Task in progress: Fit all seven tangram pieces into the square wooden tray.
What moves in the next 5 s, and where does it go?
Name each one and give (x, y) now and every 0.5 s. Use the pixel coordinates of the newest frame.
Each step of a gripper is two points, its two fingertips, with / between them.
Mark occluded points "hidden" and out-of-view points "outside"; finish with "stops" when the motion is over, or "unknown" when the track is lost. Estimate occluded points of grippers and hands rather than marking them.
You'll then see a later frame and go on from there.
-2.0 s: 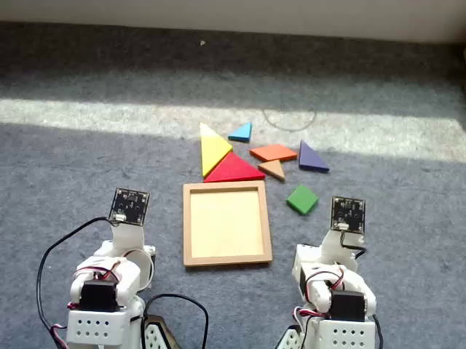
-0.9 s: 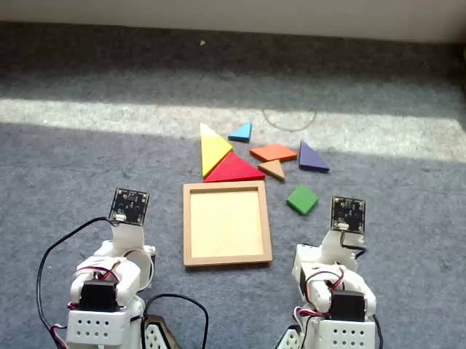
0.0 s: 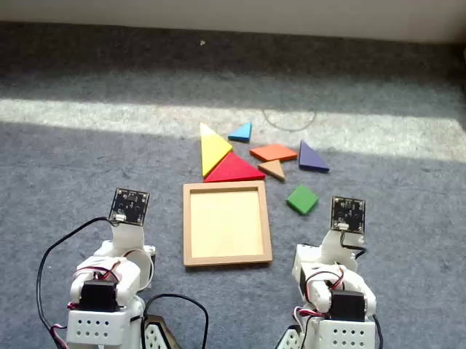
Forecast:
large yellow triangle: (213, 149) (213, 149) (213, 149) (213, 149) (213, 149) (213, 149) (213, 149) (213, 149) (212, 150) (208, 146) (200, 125)
left gripper: (131, 247)/(138, 249) (119, 243)/(127, 243) (109, 236)/(116, 235) stops
right gripper: (325, 246)/(332, 247) (325, 246)/(332, 247) (340, 244)/(348, 246) (329, 214)/(348, 217) (296, 189)/(319, 189) (251, 168)/(273, 164) (205, 147)/(226, 138) (198, 153)/(221, 141) (199, 159)/(222, 145) (198, 152)/(219, 140) (191, 131)/(211, 121)

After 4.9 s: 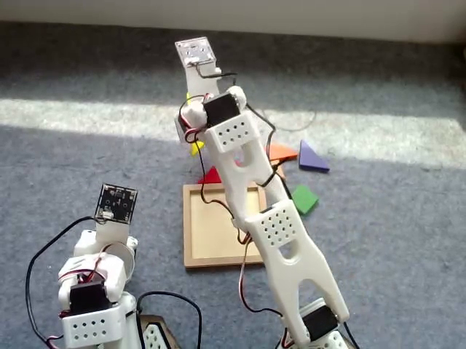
large yellow triangle: (201, 124) (198, 129) (211, 155) (226, 188) (242, 220) (246, 214) (243, 213) (241, 208) hidden (213, 221) (210, 222)
right gripper: (191, 130)/(211, 120) (188, 135)/(208, 124) (199, 161)/(220, 147) (204, 197)/(232, 177) (208, 233)/(244, 207) (233, 221)/(260, 201) (254, 227)/(272, 211) (246, 230)/(260, 216) (224, 236)/(235, 225) (231, 234)/(241, 225) (227, 235)/(236, 226)

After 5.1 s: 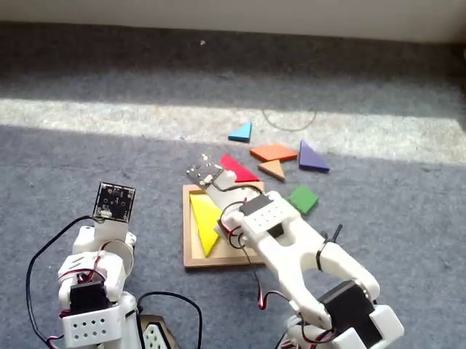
large yellow triangle: (209, 222) (199, 222) stops
large red triangle: (228, 172) (228, 172) (228, 172) hidden hidden hidden hidden (251, 167) (251, 163) (245, 167) (241, 164)
right gripper: (226, 236)/(235, 226) (209, 238)/(218, 229) (221, 217)/(231, 207) (218, 199)/(234, 185) (215, 181)/(237, 164) (221, 177)/(241, 158) (228, 176)/(246, 156) (234, 174)/(251, 154) (234, 167)/(253, 148) (218, 175)/(242, 152) (216, 171)/(241, 151)

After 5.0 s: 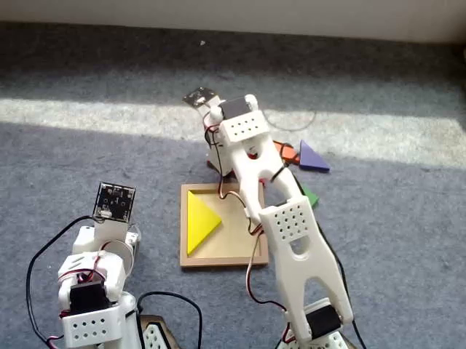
large red triangle: (241, 164) (220, 151) (220, 151) (220, 153) (220, 154) (219, 156) (217, 159) stops
right gripper: (216, 171)/(241, 151) (220, 161)/(237, 142) (220, 159)/(238, 142) (205, 167)/(221, 144) (204, 168)/(220, 144) (203, 171)/(218, 147) (204, 173)/(218, 149) (205, 170)/(220, 148) (207, 167)/(222, 147) (206, 169)/(221, 148) (205, 172)/(219, 149)

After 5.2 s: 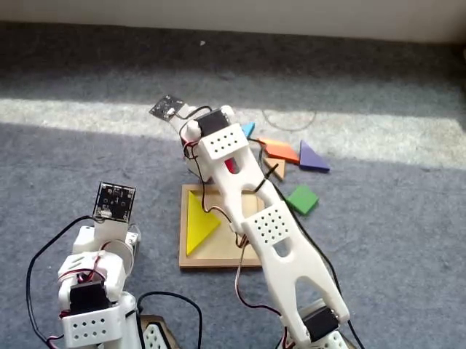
large red triangle: (217, 159) (210, 156) (204, 143) (198, 152) (194, 157) (186, 157) (181, 153) (185, 147) (183, 150) stops
right gripper: (205, 174)/(218, 150) (203, 170)/(216, 149) (201, 163)/(213, 143) (197, 165)/(209, 147) (186, 175)/(200, 154) (185, 174)/(199, 155) (188, 169)/(199, 152) (199, 161)/(209, 147) (205, 163)/(214, 148) (208, 166)/(218, 151) (236, 173)/(248, 159)

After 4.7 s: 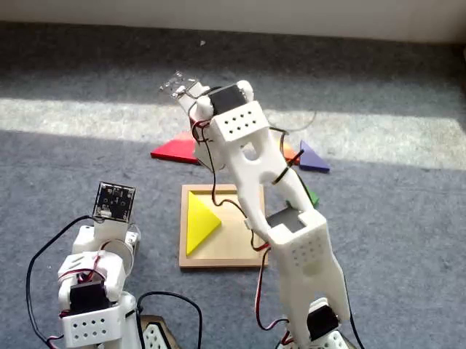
left gripper: (111, 231)/(125, 233) (100, 222)/(116, 225) (101, 195)/(117, 204) (129, 169)/(144, 182) (158, 151)/(172, 167) (170, 145)/(182, 164) (172, 143)/(183, 163) (177, 144)/(182, 164) (173, 149)/(176, 170) (174, 144)/(177, 164) (174, 142)/(176, 163)
right gripper: (211, 165)/(221, 150) (253, 179)/(266, 164) (293, 202)/(309, 195) (316, 216)/(333, 215) (320, 220)/(338, 220) stops

